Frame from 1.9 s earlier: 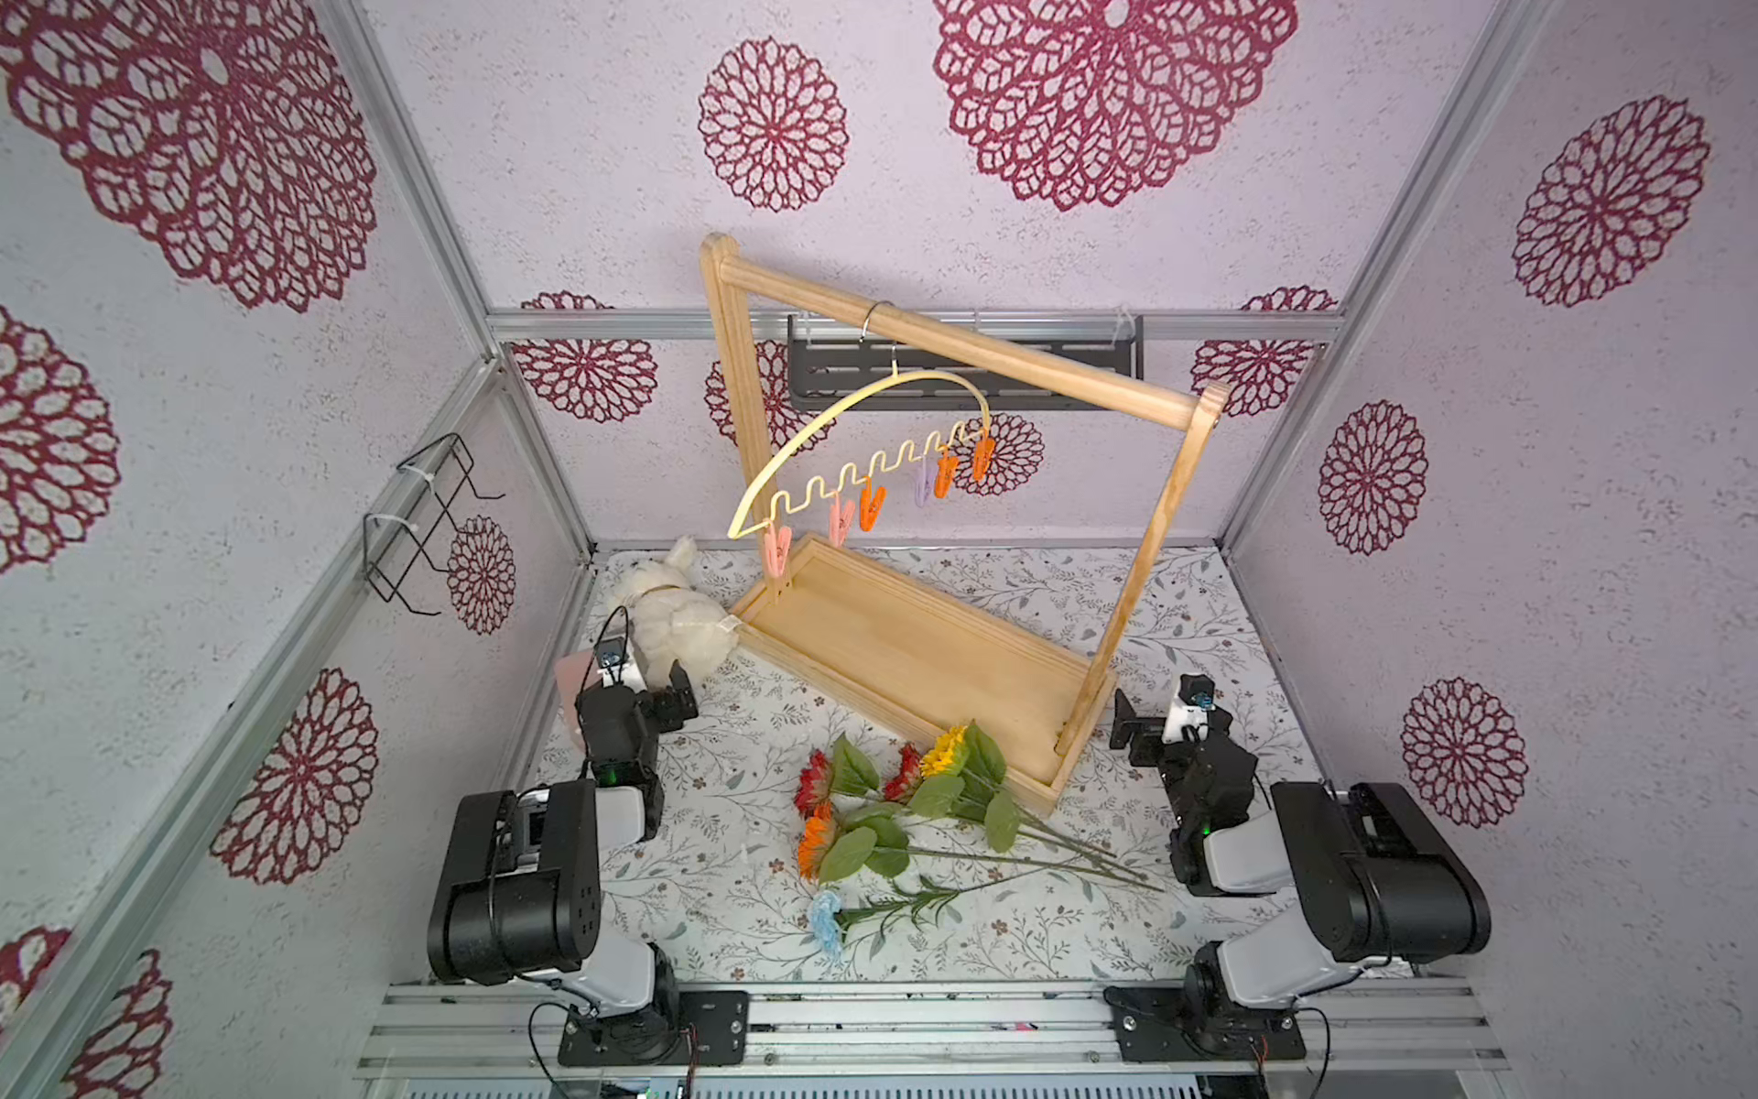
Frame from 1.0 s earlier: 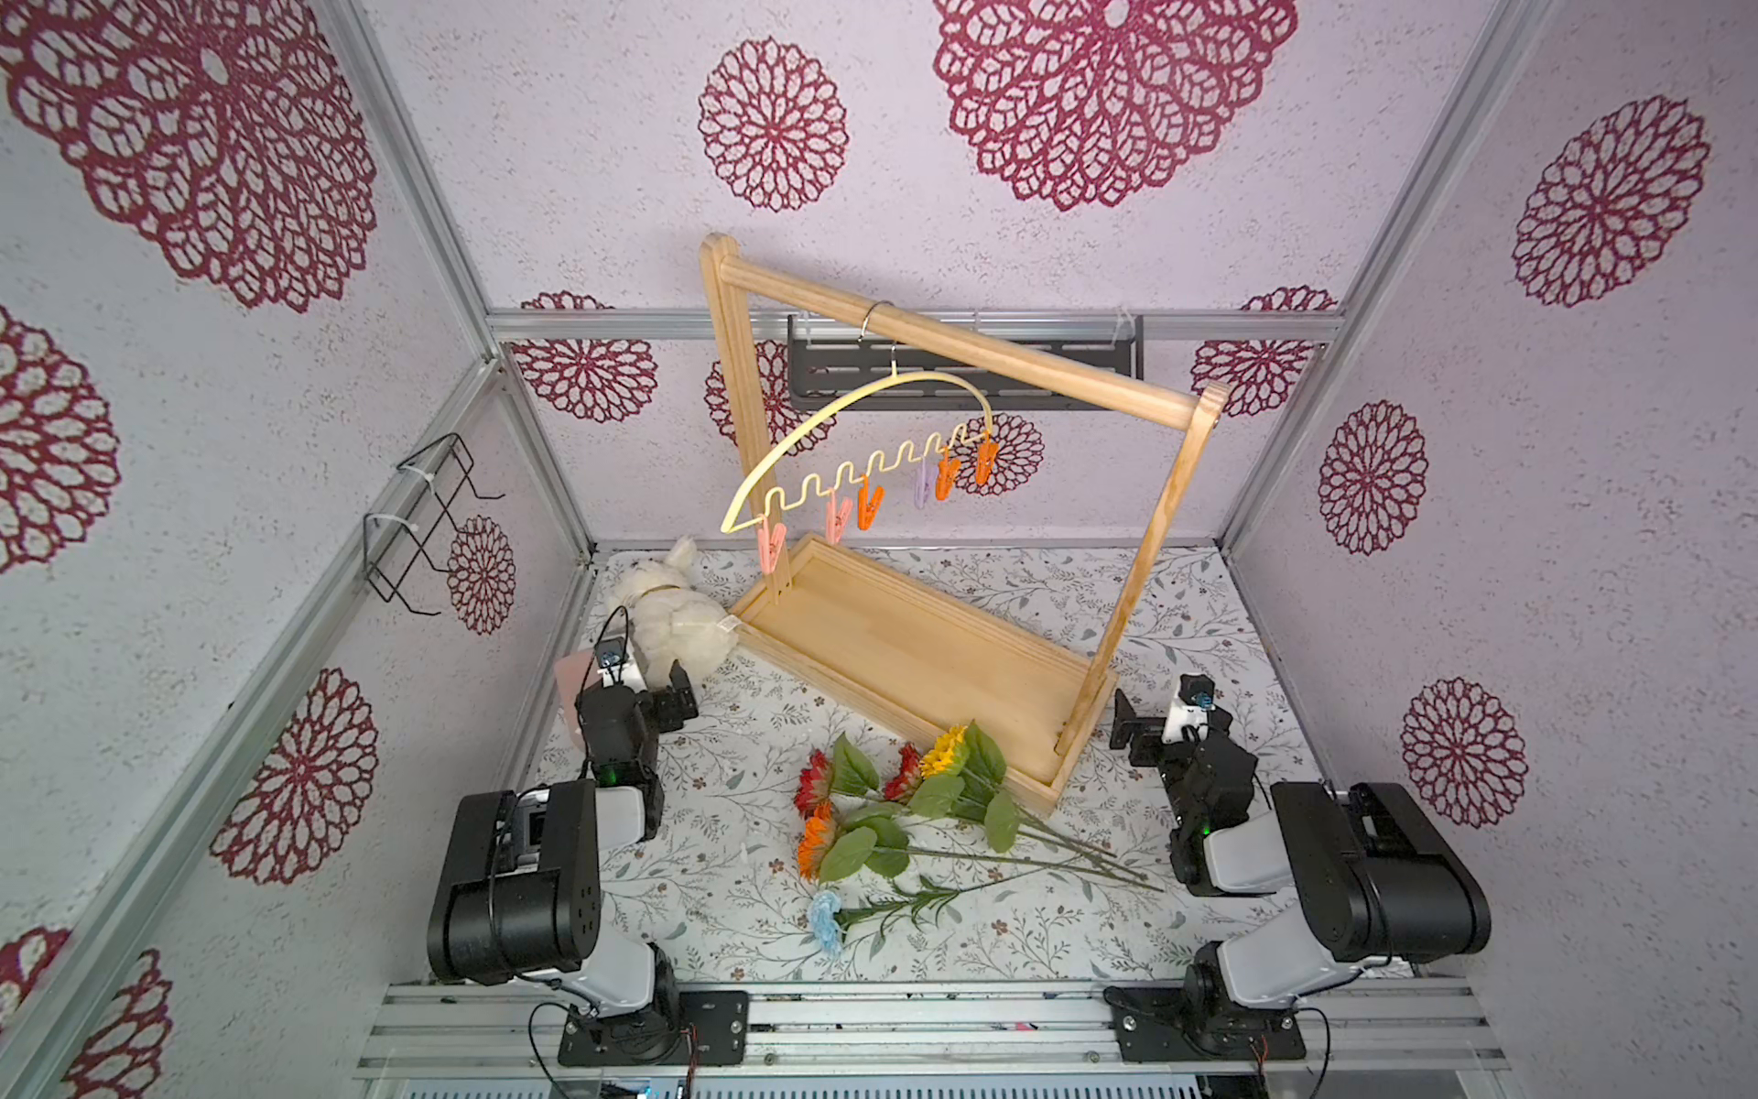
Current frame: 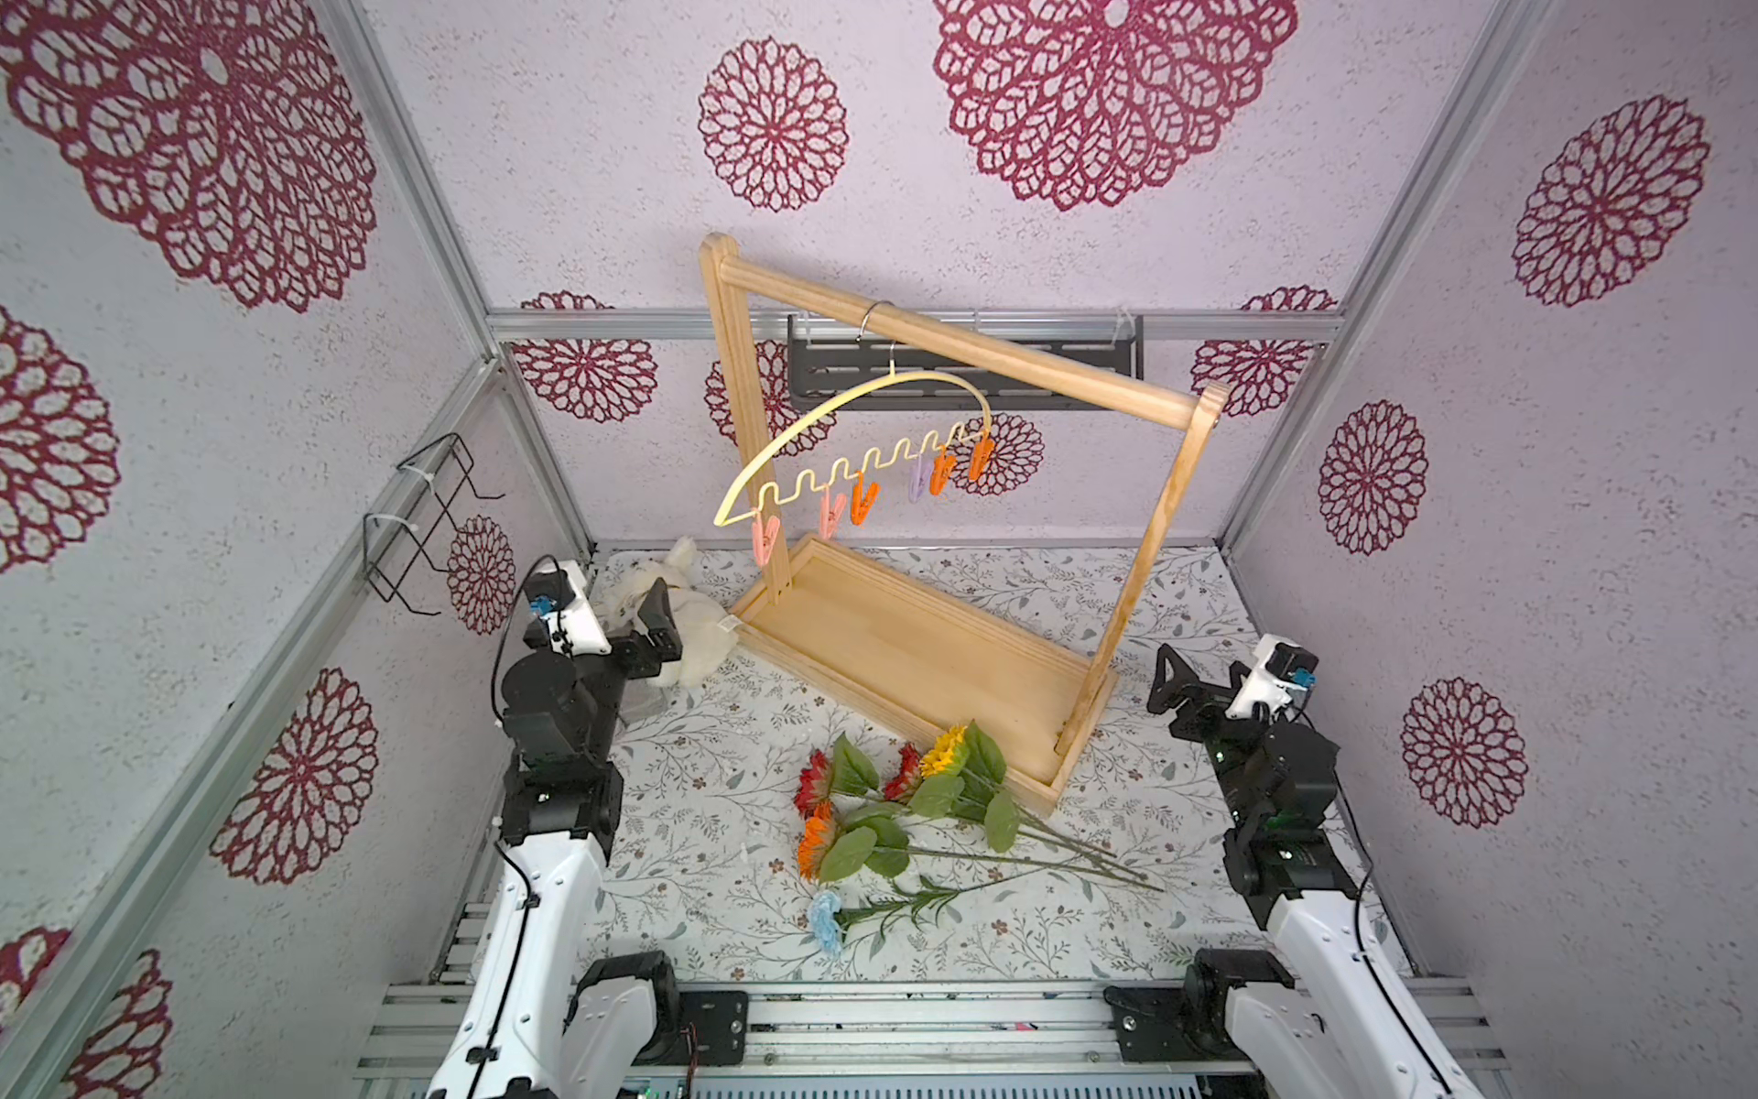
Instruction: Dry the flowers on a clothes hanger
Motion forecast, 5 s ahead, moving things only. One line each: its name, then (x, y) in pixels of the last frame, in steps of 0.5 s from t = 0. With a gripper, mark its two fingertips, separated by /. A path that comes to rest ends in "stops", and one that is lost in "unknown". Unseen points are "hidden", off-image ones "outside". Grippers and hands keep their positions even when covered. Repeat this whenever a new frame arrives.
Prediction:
wooden clothes rack with tray base: (939, 560) (939, 560) (939, 560) (939, 560) (957, 557) (973, 552) (982, 548) (981, 554) (968, 558) (949, 558) (928, 558)
yellow hanger with clothespins: (862, 459) (865, 461) (856, 457) (866, 461) (889, 463) (895, 454) (905, 453) (902, 460) (899, 481) (899, 500) (882, 506)
robot's left gripper: (583, 595)/(663, 584) (610, 631)/(671, 598) (618, 629)/(679, 599) (610, 635)/(673, 605) (601, 645)/(665, 614) (601, 645)/(665, 613) (599, 644)/(664, 612) (598, 643)/(663, 613) (602, 644)/(666, 613) (603, 651)/(666, 619) (605, 673)/(667, 637)
robot's right gripper: (1160, 650)/(1228, 667) (1079, 706)/(1131, 710) (1078, 691)/(1126, 694) (1078, 667)/(1115, 669) (1104, 656)/(1130, 656) (1115, 632)/(1137, 632) (1140, 620)/(1160, 619) (1136, 620)/(1156, 616) (1128, 616)/(1147, 612) (1106, 612)/(1123, 610) (1094, 611)/(1117, 609)

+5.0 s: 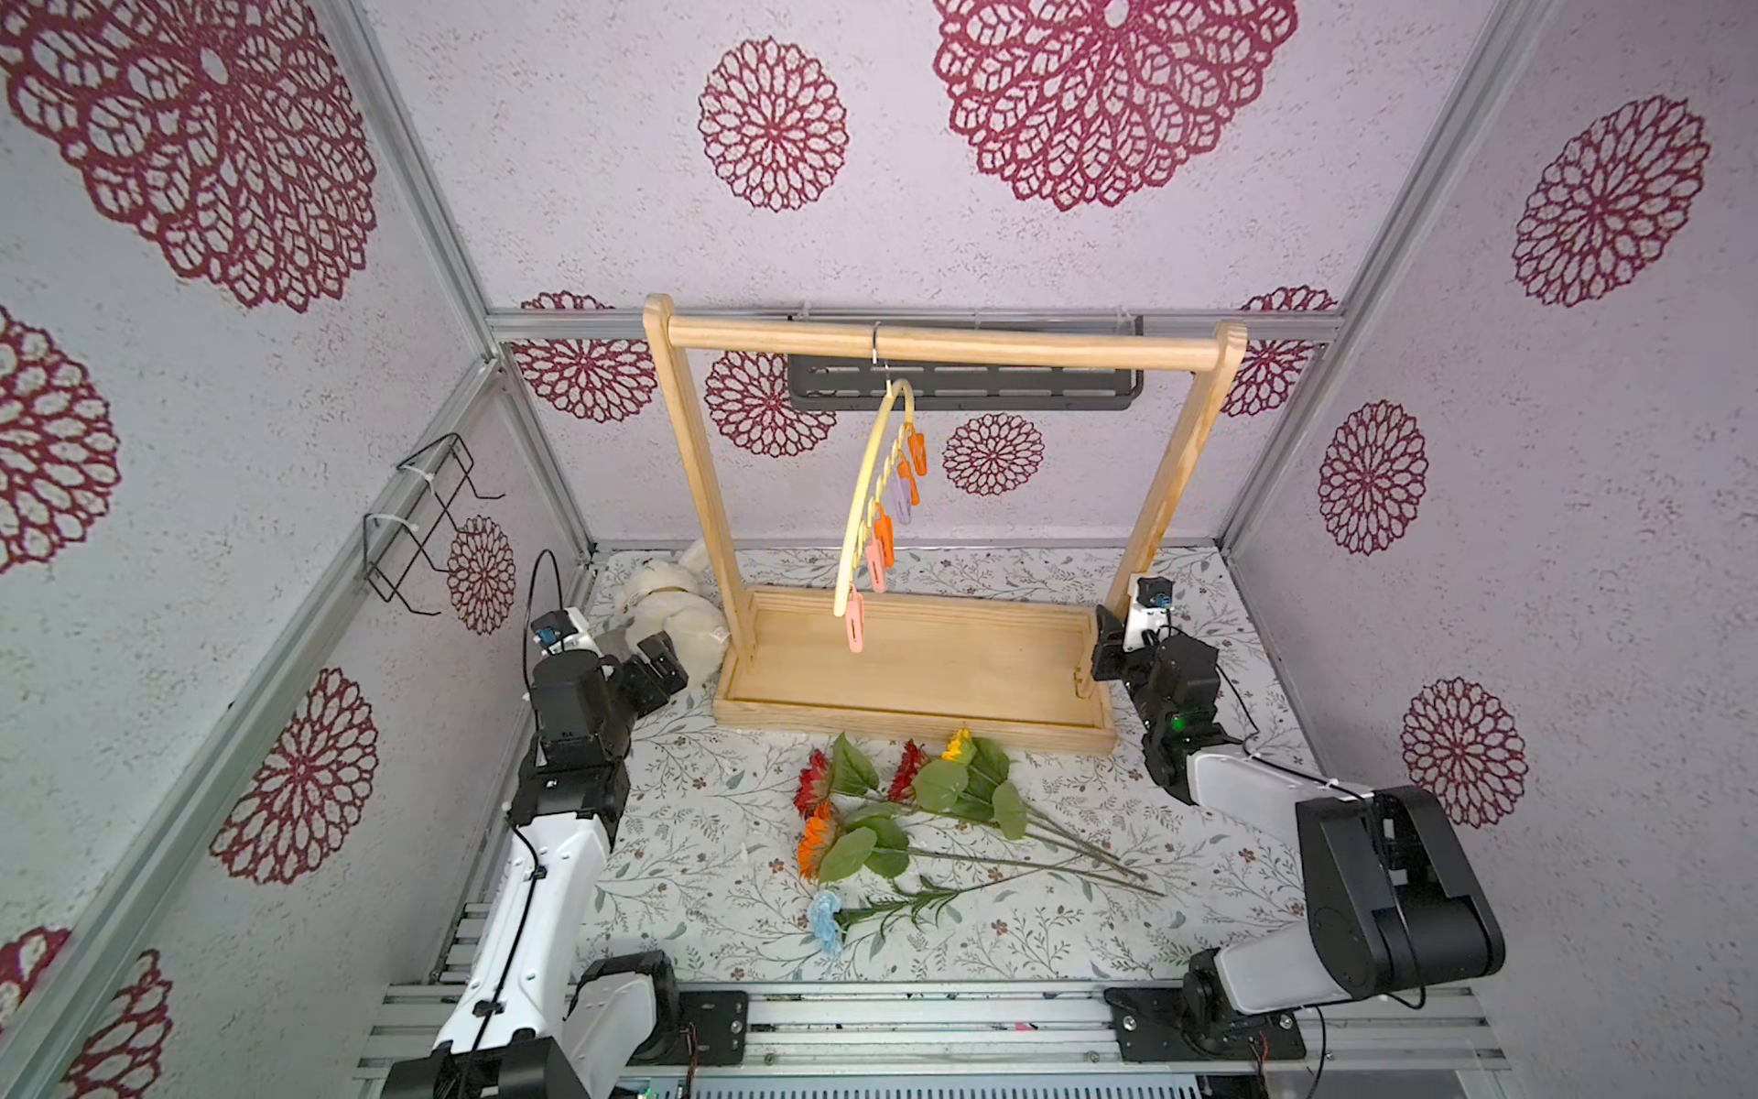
yellow sunflower: (992, 778) (992, 778) (992, 778) (992, 780) (989, 778) (978, 764) (981, 731) (972, 742) (976, 774) (978, 794) (978, 794)
robot's left gripper: (605, 673)/(667, 637) (648, 709)/(708, 677) (646, 722)/(701, 682) (626, 709)/(688, 671) (623, 703)/(688, 669) (621, 673)/(691, 646) (675, 625)/(749, 650) (872, 703)/(896, 790) (958, 724)/(963, 807) (915, 683)/(934, 764) (910, 687)/(930, 768)
robot's right gripper: (1094, 611)/(1117, 609) (1073, 679)/(1116, 670) (1022, 771)/(1050, 752) (1013, 809)/(1038, 800) (1012, 806)/(1021, 802) (1007, 778)/(1010, 775) (1013, 743)/(1016, 741) (1001, 734)/(1005, 732) (1008, 777)/(1034, 776) (1016, 846)/(1030, 847) (1006, 856)/(1020, 855)

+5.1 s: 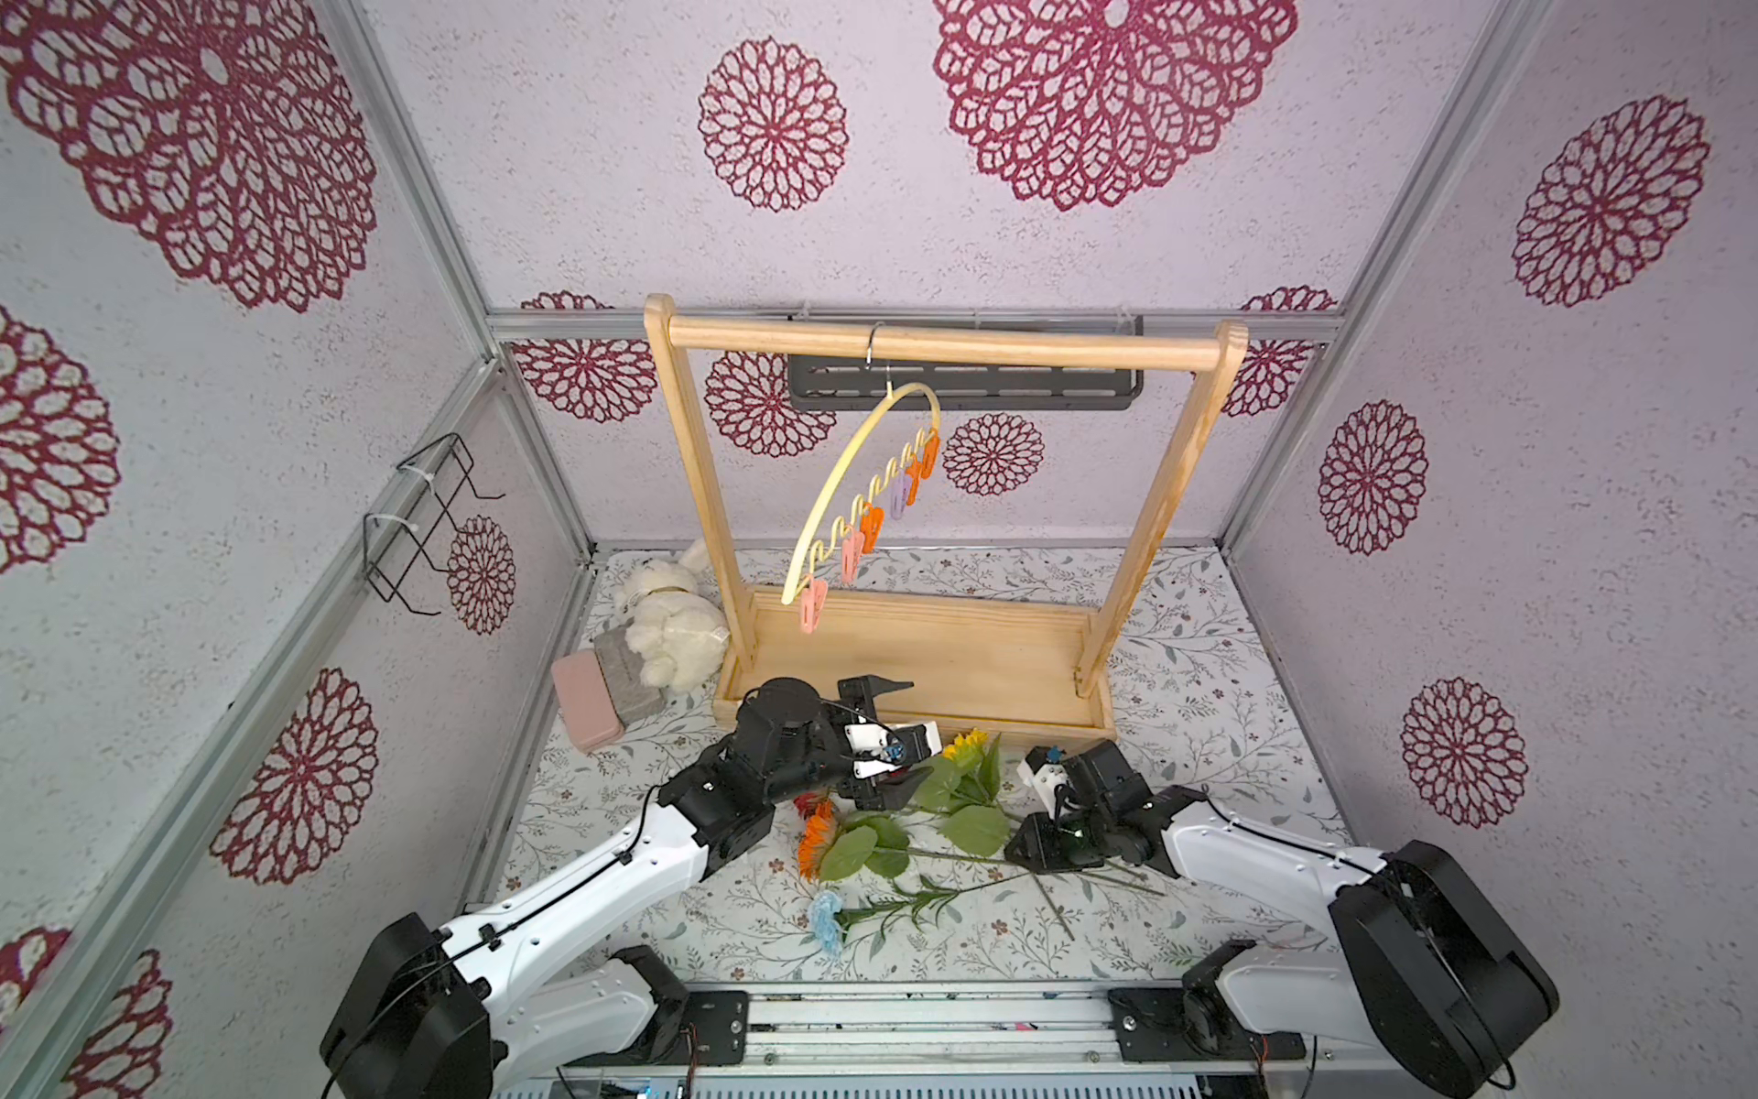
yellow sunflower: (978, 794) (974, 768) (970, 721) (982, 722) (981, 725) (968, 707) (922, 665) (940, 750) (834, 740) (769, 679) (777, 650)
robot's left gripper: (910, 687)/(930, 768) (910, 691)/(928, 774) (958, 708)/(955, 795) (1000, 774)/(973, 848) (1009, 794)/(1001, 818) (998, 774)/(998, 779) (923, 654)/(925, 659) (911, 718)/(912, 722) (800, 692)/(802, 696) (725, 608)/(729, 610) (722, 557)/(726, 558)
robot's right gripper: (1006, 858)/(1018, 857) (1006, 832)/(1009, 831) (985, 770)/(988, 771) (981, 771)/(983, 774) (979, 764)/(980, 768) (975, 747)/(978, 762) (996, 698)/(998, 709) (1017, 663)/(1037, 624) (985, 624)/(1011, 592) (959, 556)/(990, 535) (928, 505)/(957, 488)

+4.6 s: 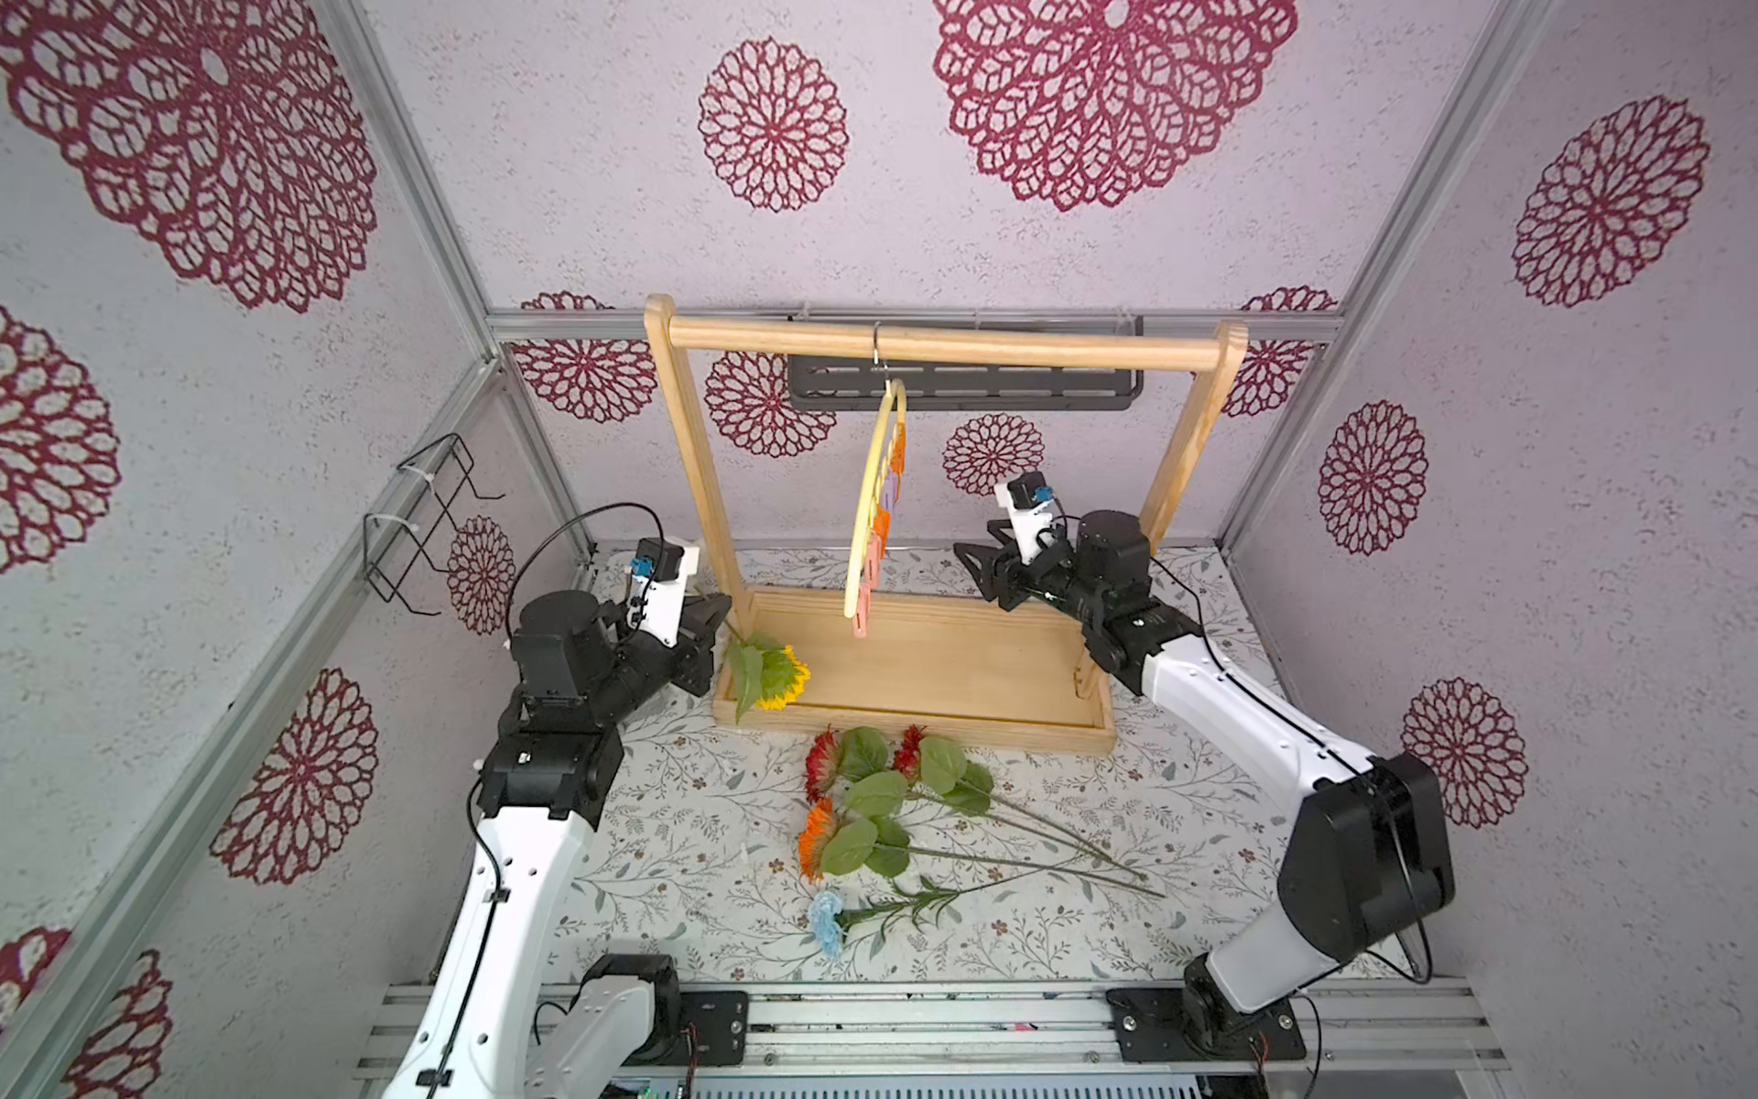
yellow sunflower: (761, 670) (779, 646) (797, 622) (815, 608) (821, 588) (819, 560) (820, 540) (825, 542) (828, 535) (844, 536) (854, 558)
robot's left gripper: (724, 599)/(728, 601) (727, 553)/(730, 554) (753, 541)/(757, 541) (766, 537)/(770, 538) (775, 531)/(778, 531) (777, 508)/(780, 508) (765, 464)/(769, 464) (772, 465)/(776, 465) (778, 461)/(781, 461) (788, 455)/(791, 455) (798, 490)/(800, 490)
robot's right gripper: (955, 548)/(987, 527) (923, 500)/(952, 483) (893, 475)/(925, 455) (876, 471)/(904, 447) (878, 460)/(903, 441) (876, 460)/(889, 448) (871, 486)/(888, 466) (841, 515)/(858, 487) (842, 538)/(866, 504) (880, 559)/(908, 519) (945, 524)/(981, 495)

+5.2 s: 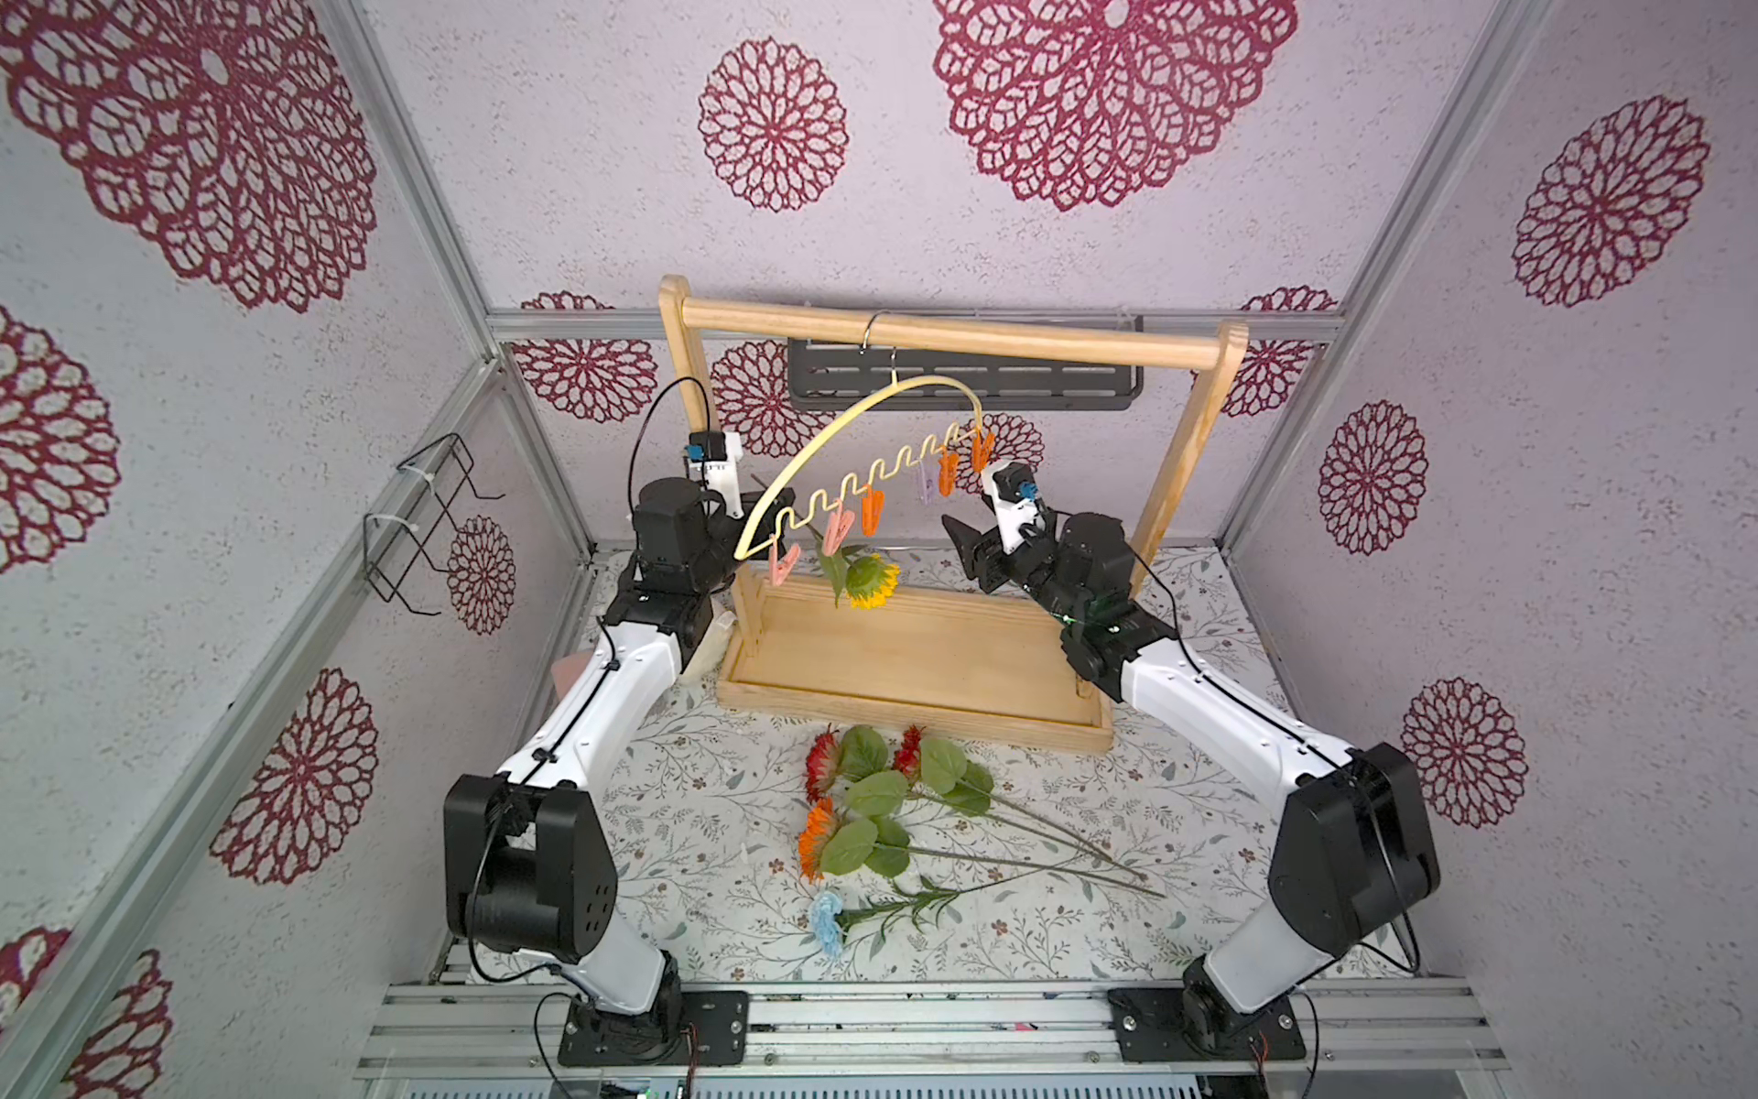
yellow sunflower: (854, 571) (868, 567) (881, 558) (889, 538) (900, 533) (911, 528) (920, 528) stops
robot's left gripper: (790, 494)/(793, 494) (806, 493)/(809, 493) (822, 490)/(824, 489) (824, 471)/(827, 471) (836, 465)/(838, 465) (842, 459)/(845, 458) (848, 458)/(850, 458) stops
robot's right gripper: (946, 518)/(984, 494) (971, 501)/(1009, 485) (966, 490)/(1002, 474) (971, 490)/(1006, 474) (966, 466)/(1008, 451) (949, 458)/(983, 446) (936, 436)/(966, 424) (923, 437)/(949, 424) (918, 435)/(946, 421) (913, 446)/(940, 431) (909, 447)/(932, 432)

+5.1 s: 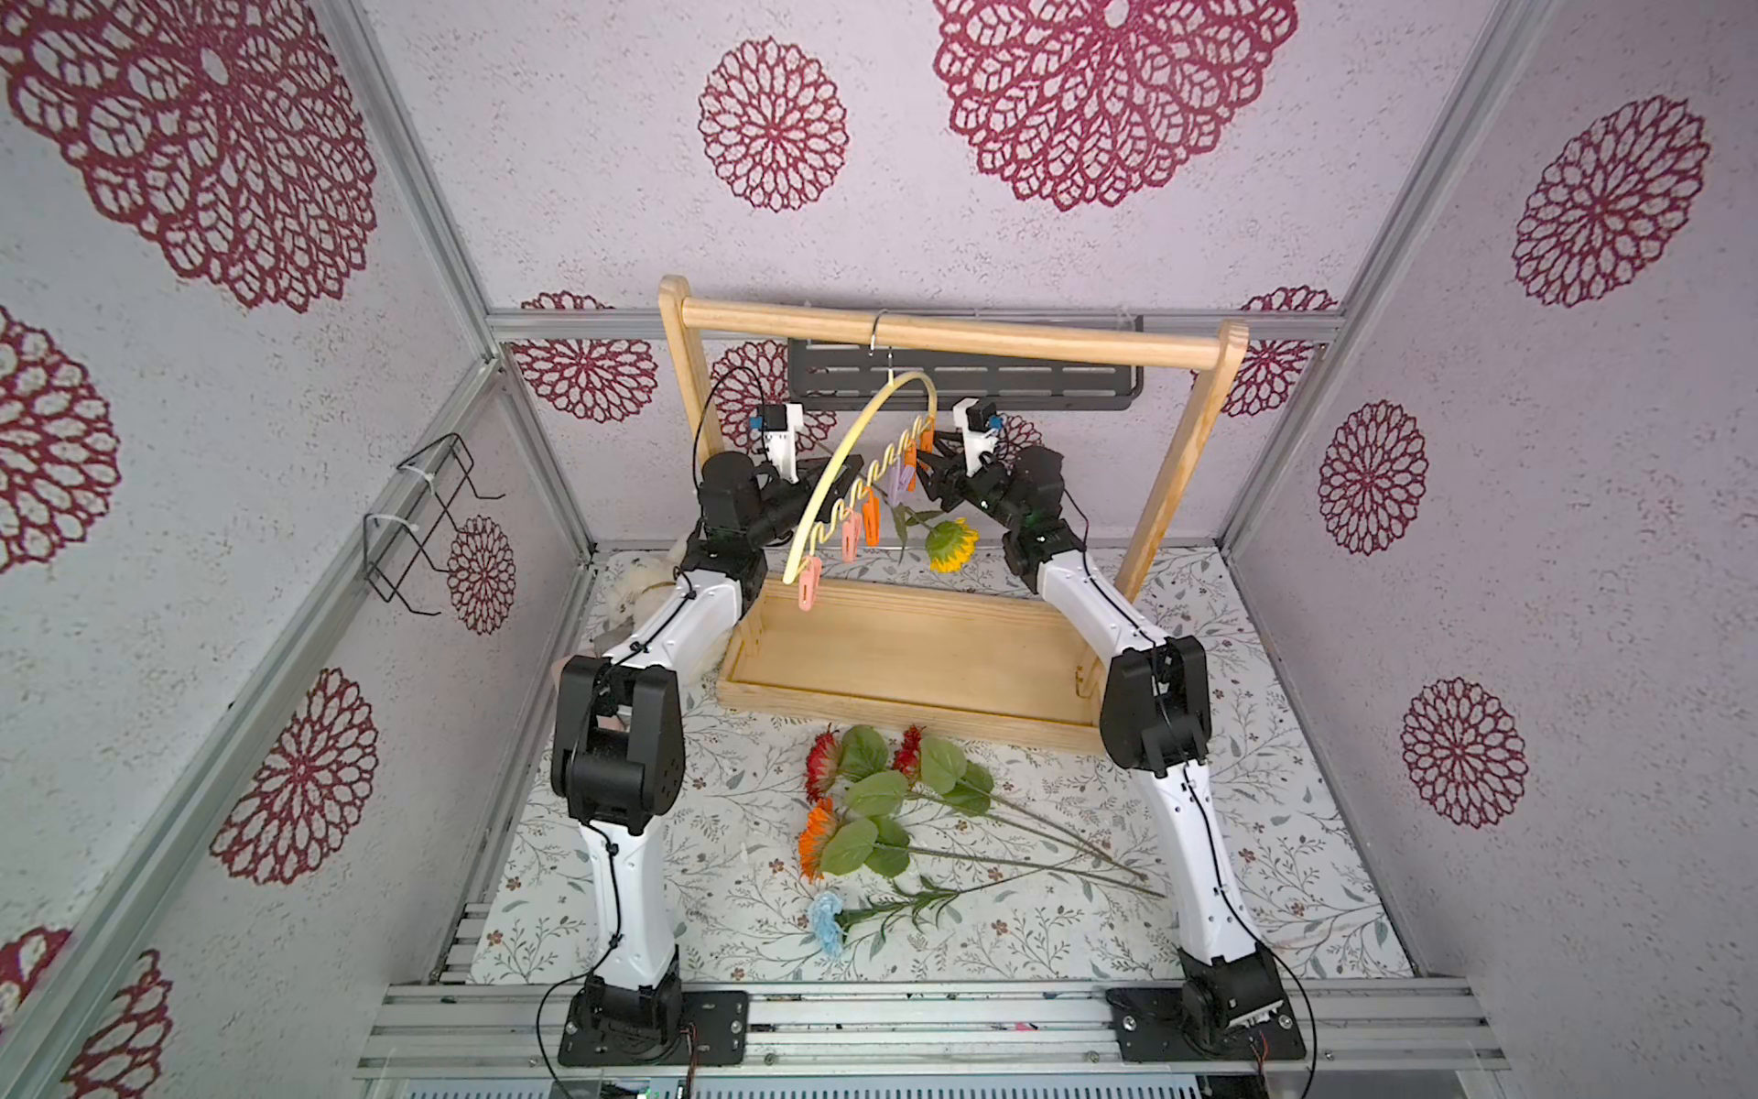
yellow hanger with clothespins: (862, 481) (865, 481) (862, 481) (862, 481) (859, 482) (855, 488) (843, 484) (831, 479) stops
yellow sunflower: (931, 533) (934, 533) (931, 533) (931, 536) (915, 546) (883, 575) (877, 564) stops
robot's left gripper: (857, 459)/(860, 459) (857, 454)/(860, 454) (857, 456)/(858, 456) (858, 457)/(860, 457) (845, 464)/(848, 464) (835, 469)/(839, 469) (835, 441)/(839, 441) stops
robot's right gripper: (909, 448)/(932, 432) (918, 445)/(932, 435) (915, 446)/(941, 429) (914, 429)/(939, 417) (908, 437)/(914, 434) (911, 465)/(917, 462) (941, 470)/(948, 466) (944, 482)/(965, 468) (924, 473)/(963, 452) (908, 466)/(947, 449) (908, 458)/(945, 440)

